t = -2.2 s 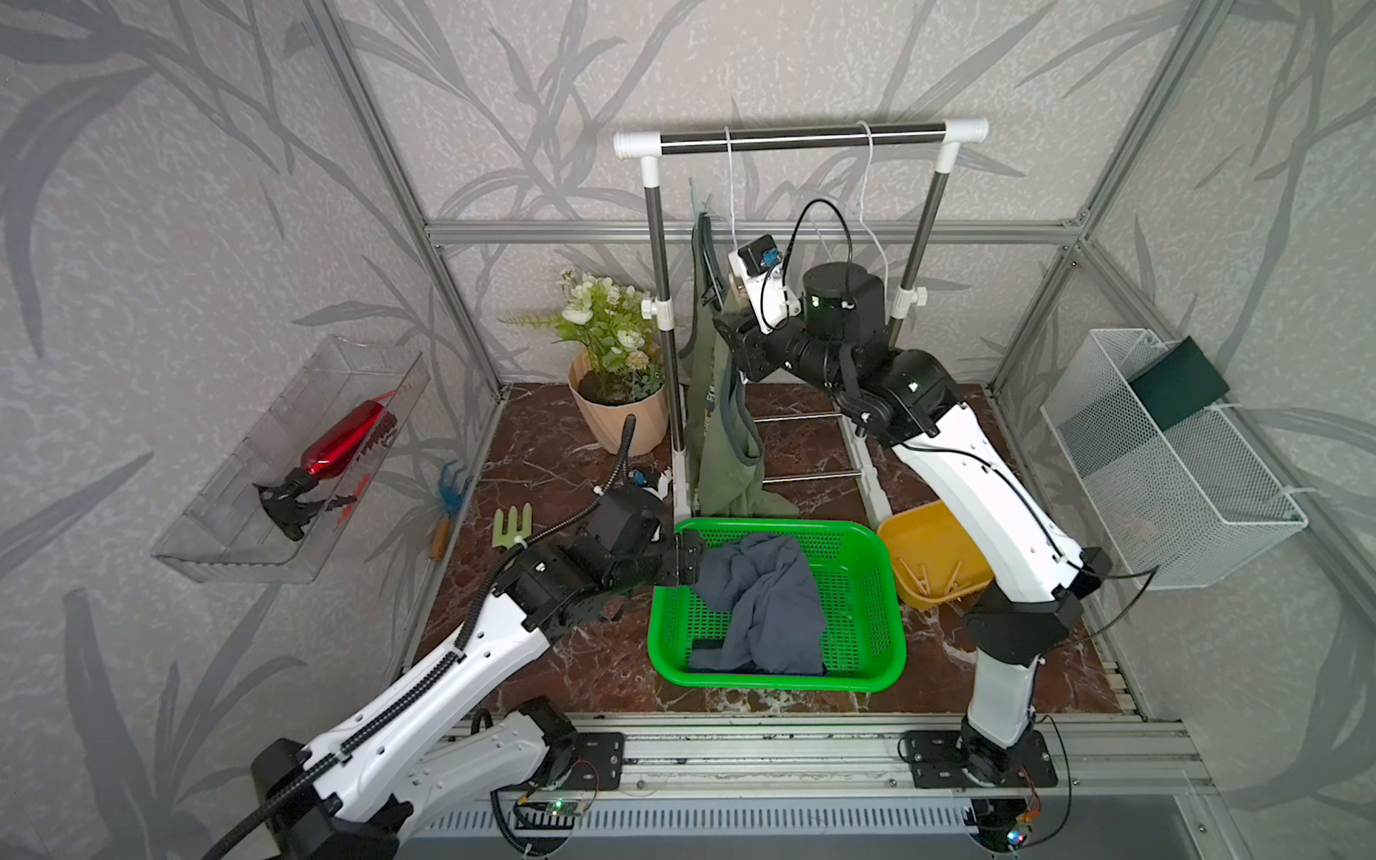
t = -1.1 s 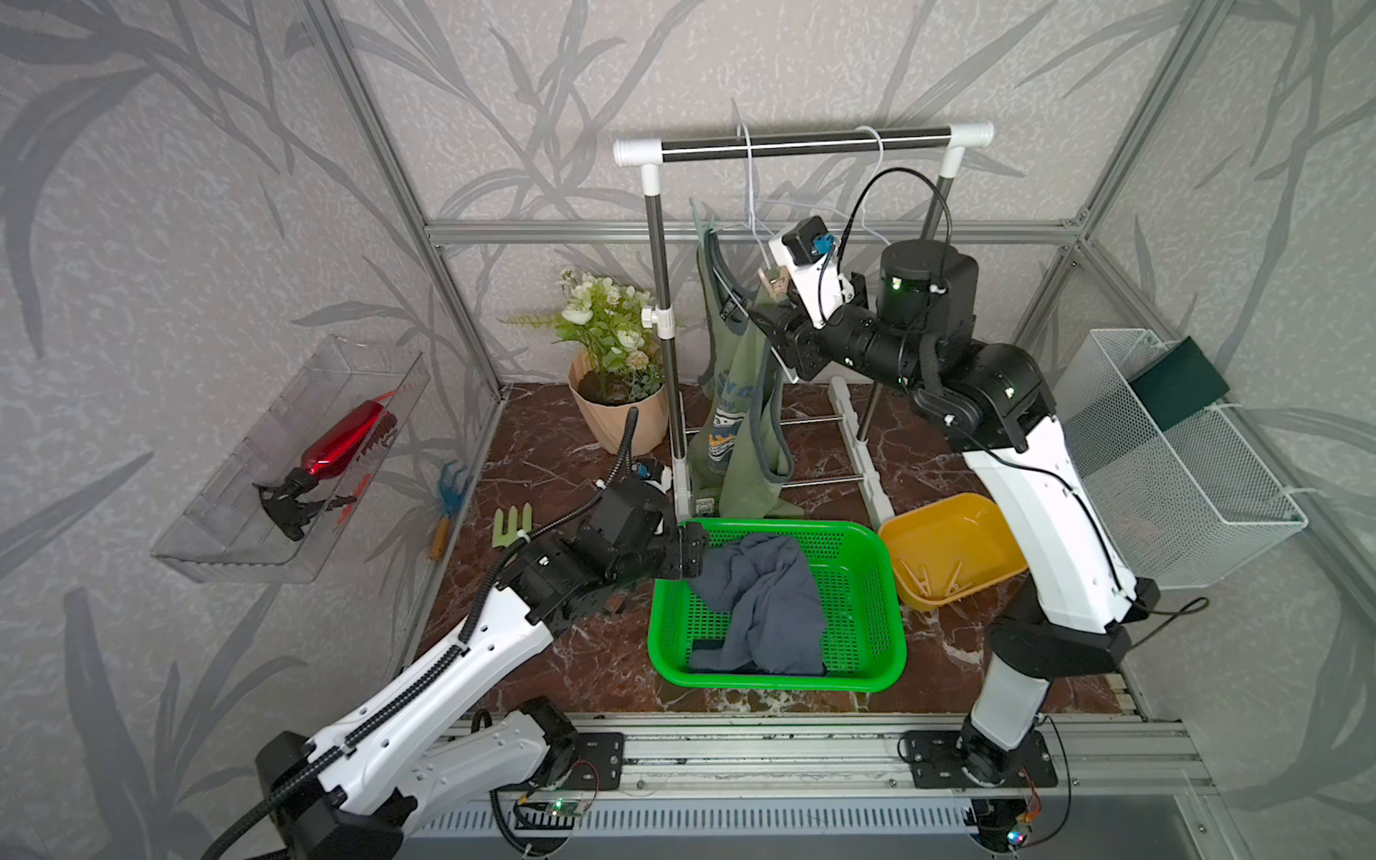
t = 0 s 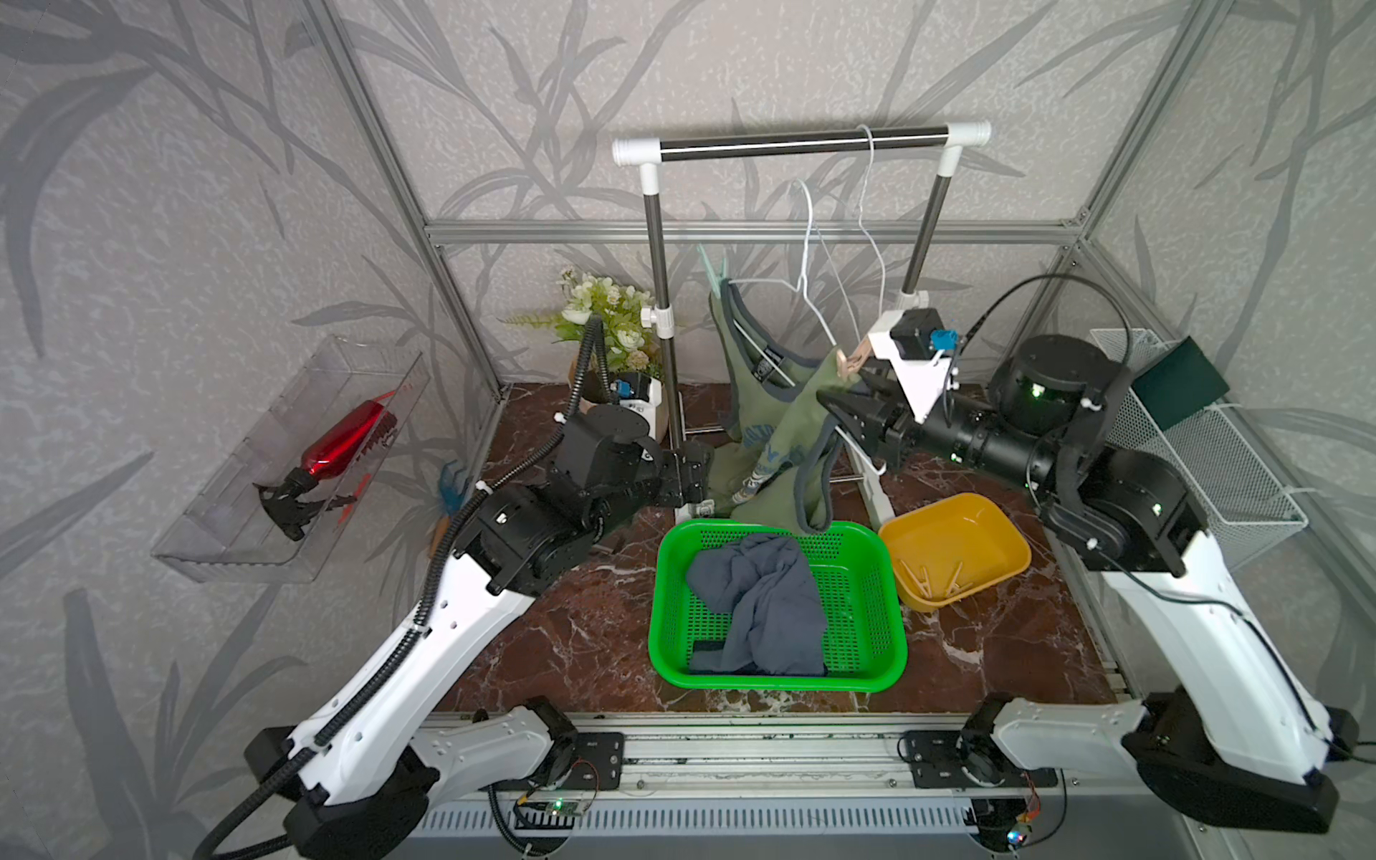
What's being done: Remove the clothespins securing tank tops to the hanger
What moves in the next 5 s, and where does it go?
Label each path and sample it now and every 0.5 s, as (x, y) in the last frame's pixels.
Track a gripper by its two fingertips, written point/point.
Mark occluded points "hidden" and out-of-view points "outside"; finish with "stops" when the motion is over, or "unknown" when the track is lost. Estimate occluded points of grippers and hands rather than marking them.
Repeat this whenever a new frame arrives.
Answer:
olive green tank top: (772, 424) (776, 492) (779, 522) (781, 528) (781, 532) (779, 534) (776, 535) (773, 534) (772, 533) (772, 540) (772, 557)
white wire hanger: (798, 344) (808, 451) (807, 485) (811, 498) (808, 511) (801, 525) (792, 532) (778, 537) (759, 549) (746, 568) (742, 589)
teal clothespin: (714, 271) (705, 381) hidden hidden hidden (697, 462) (693, 461) (692, 458) (697, 455) (702, 459) (705, 467)
pale pink clothespin: (851, 359) (884, 462) (881, 502) (892, 518) (892, 534) (884, 550) (876, 562) (860, 572) (830, 585) (804, 615) (789, 664)
robot's left gripper: (652, 449)/(710, 451) (649, 416)/(712, 413) (652, 413)/(716, 405) (654, 431)/(717, 421) (668, 439)/(711, 432) (687, 439)/(696, 437) (686, 442)/(690, 441) (684, 432)/(687, 431) (684, 427)/(687, 425) (693, 443)/(696, 442) (695, 445)/(698, 443)
robot's right gripper: (817, 396)/(841, 365) (844, 506)/(860, 472) (844, 545)/(856, 511) (853, 561)/(863, 524) (857, 582)/(866, 543) (851, 593)/(859, 553) (841, 602)/(849, 562) (820, 620)/(826, 578) (806, 614)/(815, 575) (804, 606)/(824, 552) (782, 621)/(799, 563)

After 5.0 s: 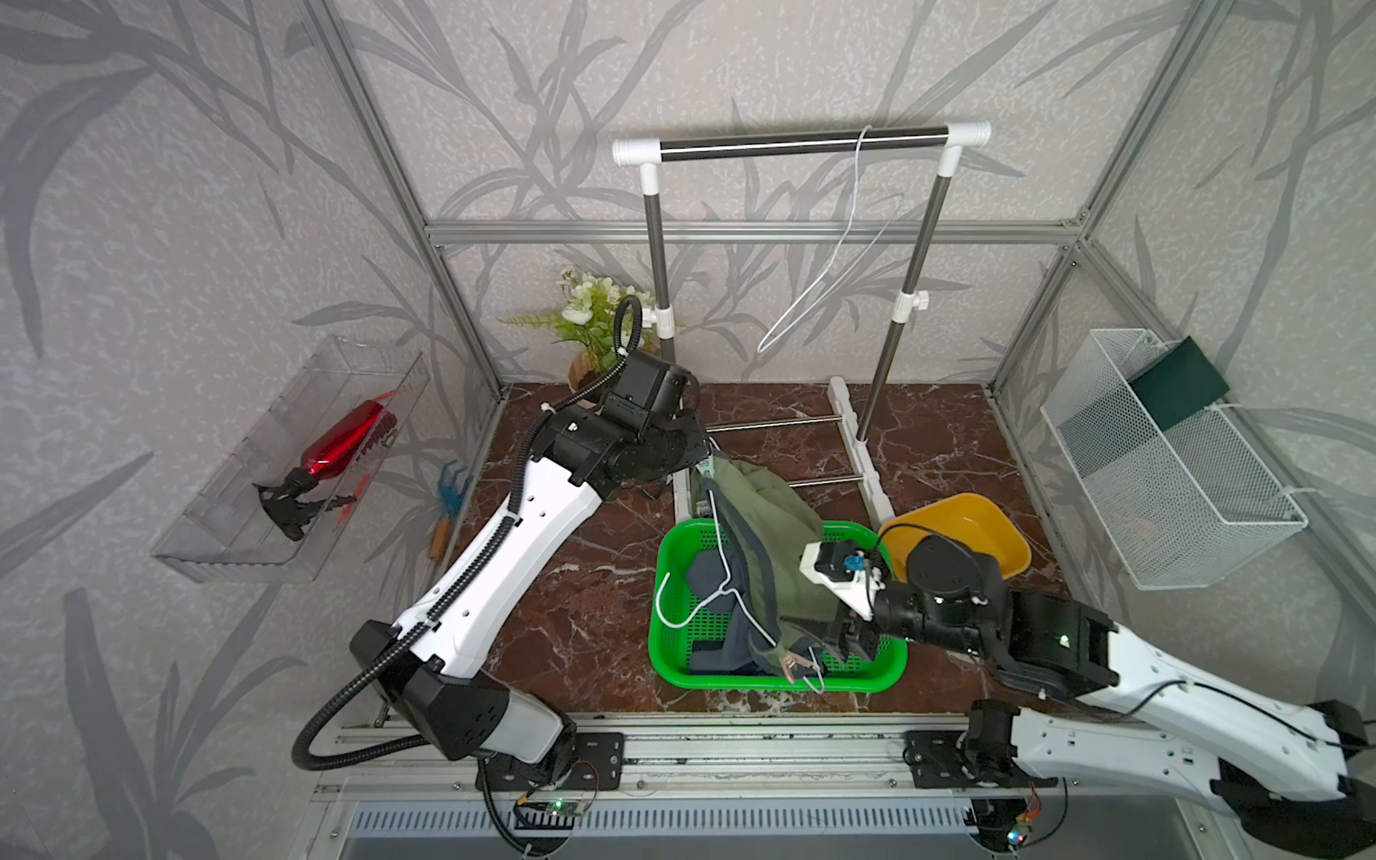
white wire hanger: (742, 589) (742, 589) (742, 580) (746, 566) (754, 562) (763, 566) (771, 571) (774, 574) (773, 568) (773, 559) (776, 555)
teal clothespin: (705, 467) (705, 467) (698, 468) (693, 475) (694, 490) (697, 508) (696, 526) (690, 536) (692, 530) stops
pale pink clothespin: (789, 664) (789, 669) hidden hidden hidden hidden (898, 626) (898, 633) (899, 633) (897, 627) (897, 621)
robot's left gripper: (695, 445)/(698, 443) (694, 444)/(697, 442) (692, 445)/(695, 444) (686, 455)/(689, 453) (678, 462)/(709, 447) (650, 470)/(704, 452) (647, 481)/(706, 495) (672, 455)/(718, 476) (695, 461)/(714, 478) (703, 471)/(711, 494) (705, 476)/(710, 498)
robot's right gripper: (782, 621)/(799, 563) (715, 625)/(735, 567) (712, 585)/(725, 559) (732, 557)/(734, 553) (747, 554)/(749, 550) (753, 564)/(754, 559) (783, 573)/(784, 569) (782, 577)/(783, 573) (791, 568)/(791, 565) (791, 551)/(791, 548) (794, 544)/(794, 542)

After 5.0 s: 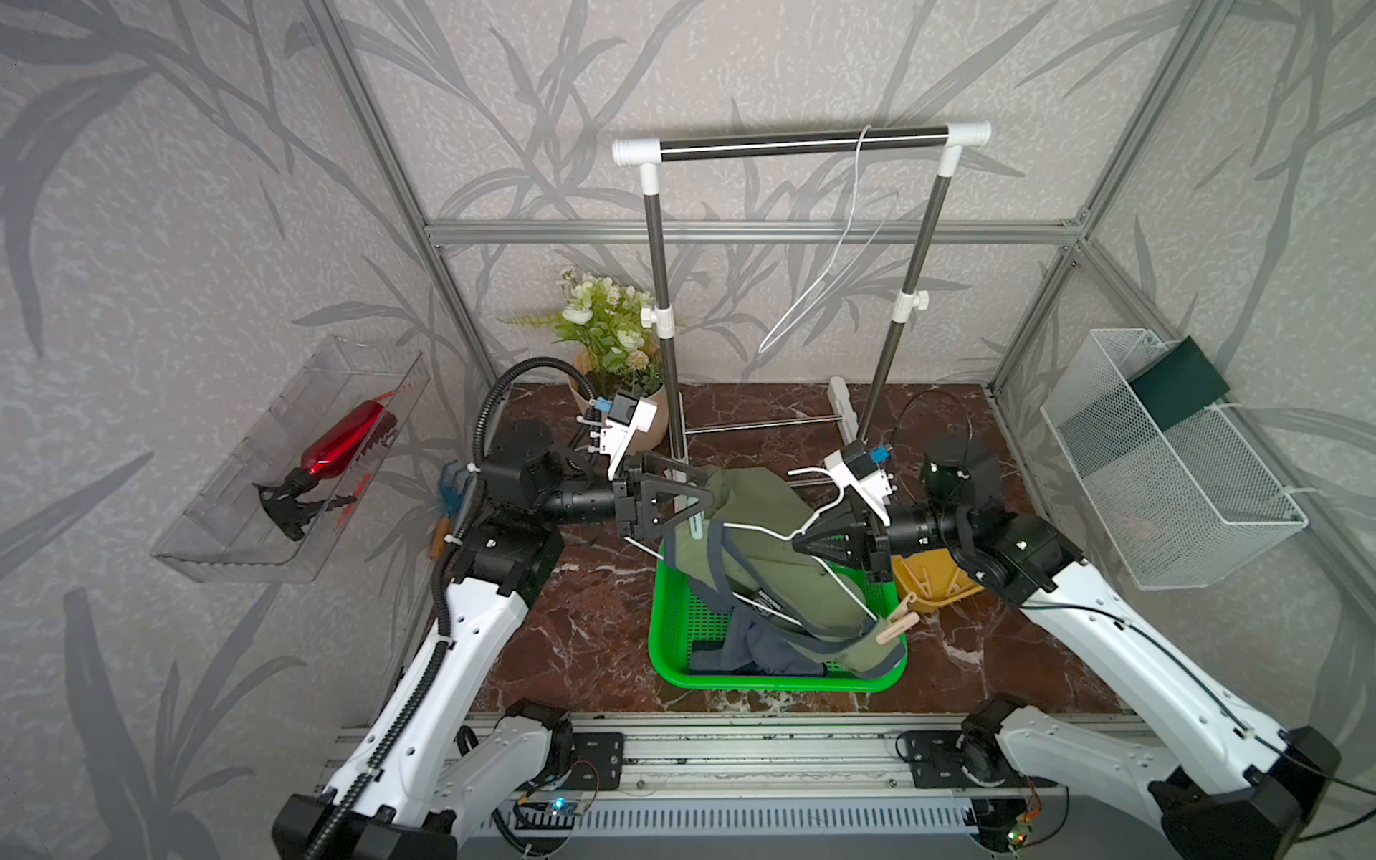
white wire hanger: (776, 555) (770, 553) (772, 550) (774, 547) (774, 544) (774, 544) (775, 544) (769, 550) (765, 535) (764, 508) (765, 492)
teal clothespin: (697, 525) (692, 527) (695, 526) (698, 525) (701, 522) (701, 522) (700, 521) (700, 513) (715, 525) (777, 572) (834, 594)
pale pink clothespin: (897, 621) (894, 615) (899, 606) (904, 597) (905, 591) (905, 589) (906, 587) (903, 589) (898, 579) (886, 557) (881, 547)
robot's left gripper: (705, 476)/(710, 498) (707, 482)/(710, 498) (708, 488)/(713, 505) (709, 487)/(714, 498) (709, 489)/(714, 500) (710, 492)/(713, 498) (710, 492)/(712, 496) (704, 475)/(708, 478) (721, 492)/(725, 497) (782, 546)/(787, 552) (843, 571)/(849, 579)
robot's right gripper: (794, 544)/(794, 542) (791, 541)/(790, 539) (795, 534)/(794, 531) (797, 534)/(797, 531) (795, 528)/(795, 526) (796, 527)/(796, 524) (796, 524)/(796, 522) (784, 542)/(784, 539) (775, 519)/(775, 516) (763, 486)/(764, 484) (770, 476)/(771, 474)

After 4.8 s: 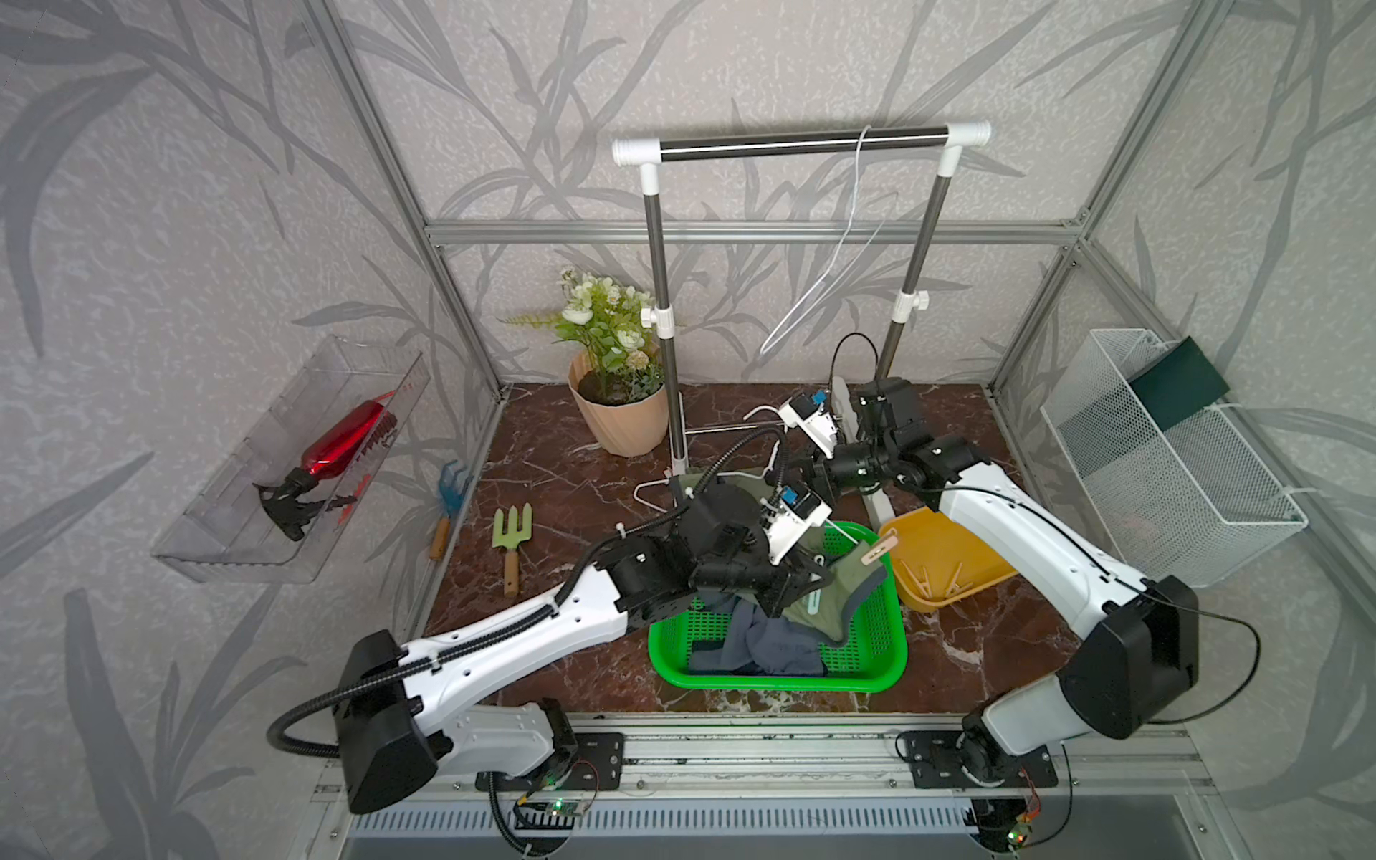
olive green tank top: (783, 559) (772, 550) (763, 537) (759, 525) (759, 523) (759, 522) (759, 522) (768, 530) (791, 553) stops
white wire hanger: (763, 497) (768, 486) (768, 482) (763, 473) (763, 471) (763, 471) (763, 471) (763, 478) (763, 494) (759, 520) (759, 533)
teal clothespin: (815, 596) (862, 591) hidden hidden hidden hidden hidden hidden (914, 580) stops
robot's left gripper: (824, 569)/(829, 576) (874, 566)/(880, 574) (910, 571)/(916, 580) (928, 557)/(934, 565) (937, 538)/(944, 545) (922, 528)/(952, 554) (922, 537)/(961, 574) (916, 563)/(959, 608) (712, 474)/(768, 500) (664, 463)/(719, 487) (700, 479)/(743, 508)
robot's right gripper: (766, 479)/(767, 478) (776, 471)/(777, 470) (775, 465)/(776, 464) (771, 454)/(772, 453) (775, 450)/(776, 449) (775, 451)/(775, 449) (775, 451)/(776, 450) (776, 457)/(776, 456) (775, 471)/(775, 470) (769, 494)/(769, 493) (770, 505)/(770, 503)

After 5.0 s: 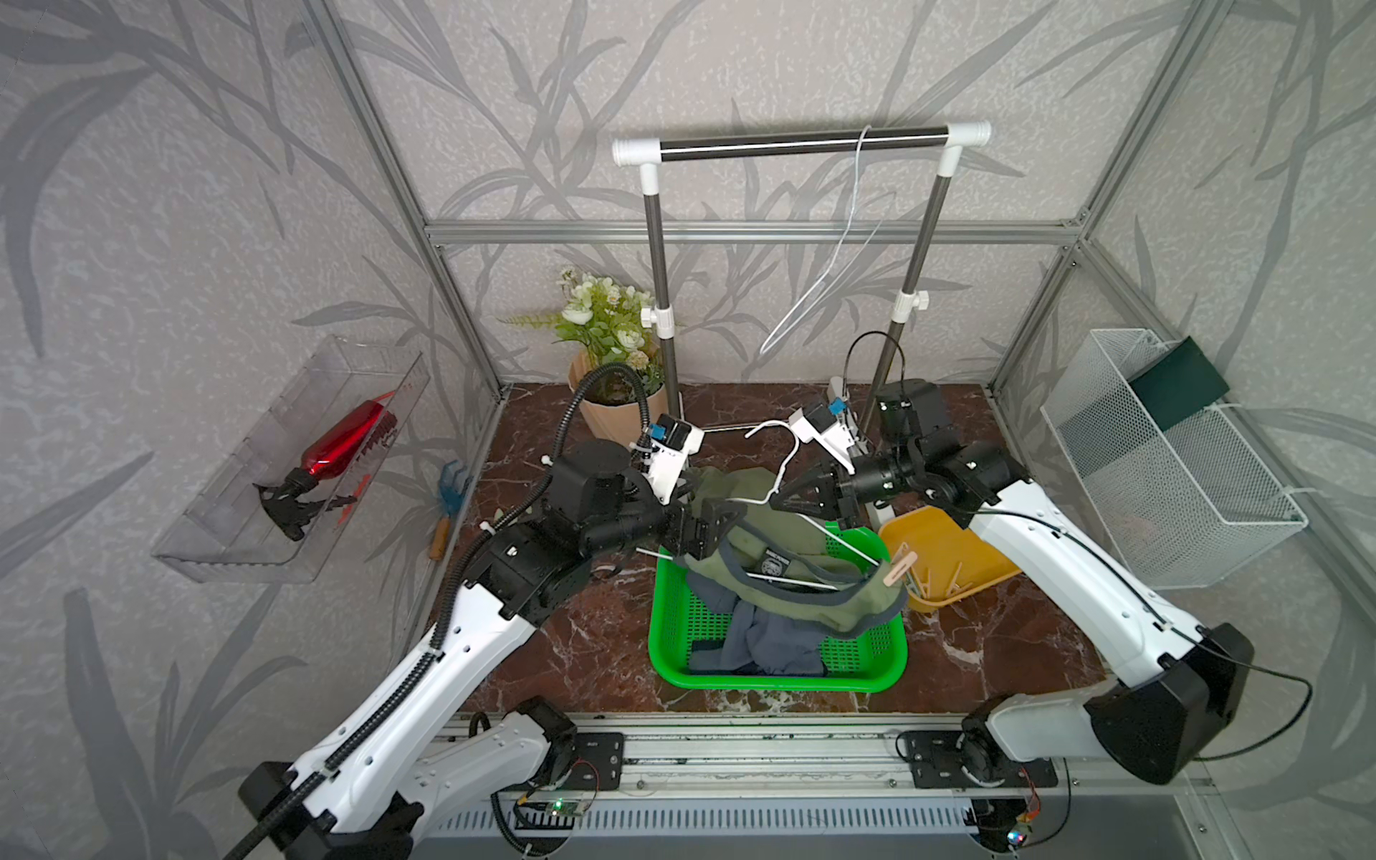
robot's left gripper: (700, 479)/(743, 508) (731, 496)/(749, 511) (734, 493)/(750, 506) (737, 490)/(751, 503) (726, 489)/(742, 501) (721, 489)/(738, 501) stops
robot's right gripper: (770, 505)/(770, 503) (772, 514)/(772, 512) (771, 509)/(770, 507) (772, 515)/(767, 496) (830, 507)/(843, 466) (879, 513)/(915, 504) (890, 506)/(905, 516) (895, 514)/(892, 519) (894, 526)/(892, 528) stops

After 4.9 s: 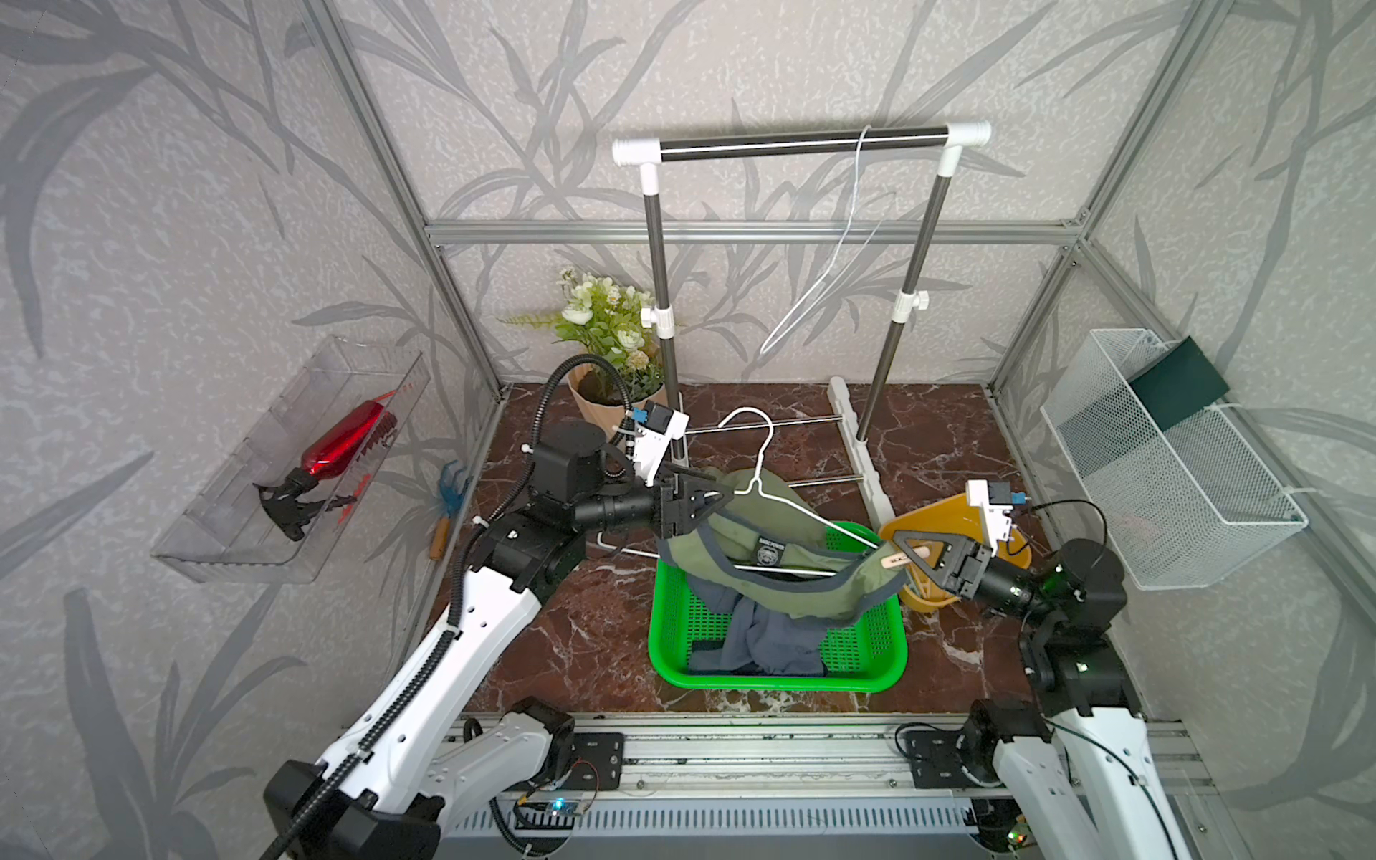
white wire hanger: (748, 522) (748, 529) (746, 532) (741, 538) (738, 541) (737, 542) (737, 542) (736, 543) (728, 544) stops
pale pink clothespin: (903, 557) (899, 557) (897, 546) (909, 535) (934, 557) (935, 555) (933, 553) hidden hidden hidden hidden
robot's left gripper: (714, 481)/(730, 491) (714, 486)/(731, 496) (714, 490)/(730, 499) (708, 496)/(725, 505) (705, 498)/(723, 506) (706, 502)/(724, 510) (709, 501)/(727, 508) (705, 505)/(724, 511) (688, 503)/(709, 510) stops
robot's right gripper: (893, 534)/(893, 535) (896, 528)/(896, 529) (897, 516)/(899, 516) (901, 500)/(905, 501) (924, 534)/(934, 537) (913, 532)/(959, 539) (783, 528)/(807, 496) (809, 567)/(826, 547) (842, 578)/(855, 568) (840, 582)/(866, 567) (845, 576)/(850, 574)

